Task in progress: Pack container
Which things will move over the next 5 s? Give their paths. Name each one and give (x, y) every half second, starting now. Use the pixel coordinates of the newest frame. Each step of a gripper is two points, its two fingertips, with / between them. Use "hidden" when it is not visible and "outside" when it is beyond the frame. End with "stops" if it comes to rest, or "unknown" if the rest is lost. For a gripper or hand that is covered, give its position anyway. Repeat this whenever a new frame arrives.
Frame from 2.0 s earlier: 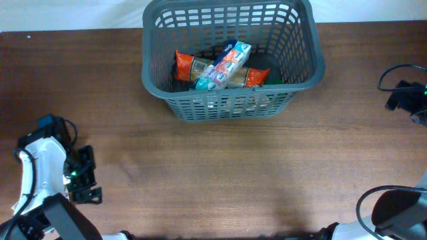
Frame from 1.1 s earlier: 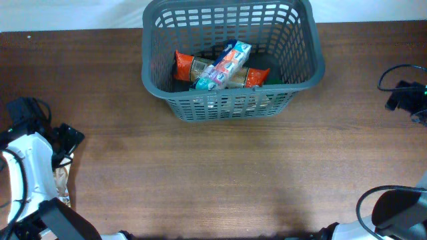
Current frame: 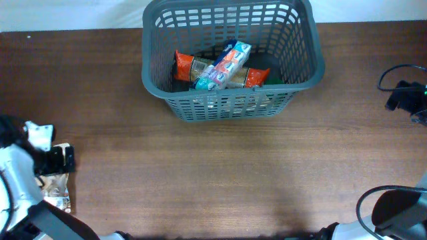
robot's left gripper: (40, 171)/(75, 165) (45, 173)/(78, 168) (34, 178)/(68, 172) (34, 174)/(68, 169) (25, 164)/(61, 154) (17, 186)/(52, 166) (27, 194)/(59, 174) (25, 203)/(56, 181) (31, 201)/(59, 180) (31, 198)/(59, 178) (34, 198)/(62, 179)

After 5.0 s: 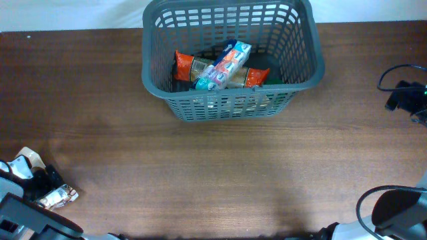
beige and brown snack pouch: (39, 181) (38, 183) (38, 185) (37, 186) (28, 160) (15, 115) (61, 66) (197, 11) (221, 29) (238, 42) (250, 52)
robot's left gripper: (34, 198)/(62, 179) (36, 200)/(61, 177) (42, 203)/(65, 180) (41, 201)/(62, 179) (47, 194)/(56, 184) (21, 148)/(28, 140) outside/(59, 2) outside (228, 23)/(235, 28) (228, 38)/(245, 48) (215, 15)/(236, 28)

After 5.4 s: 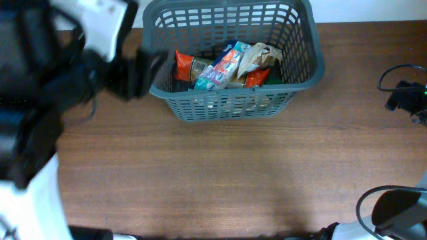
robot's left gripper: (130, 41)/(162, 56) (69, 136)/(130, 168) (83, 223)/outside (120, 171)/(157, 171) (127, 142)/(164, 149) (144, 131)/(178, 148) (135, 138)/(171, 156) (133, 144)/(169, 159) stops

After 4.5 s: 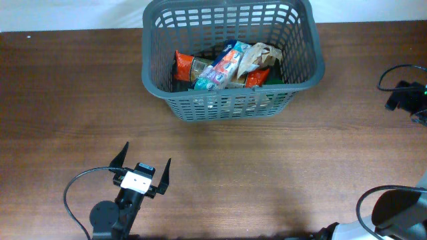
robot's right gripper: (389, 108)/(426, 127) (389, 108)/(426, 128) (392, 108)/outside (418, 117)/outside (426, 151)/outside outside (394, 124)/outside (346, 152)/(398, 140) (327, 142)/(372, 131) (306, 141)/(342, 133) (298, 147)/(331, 141)

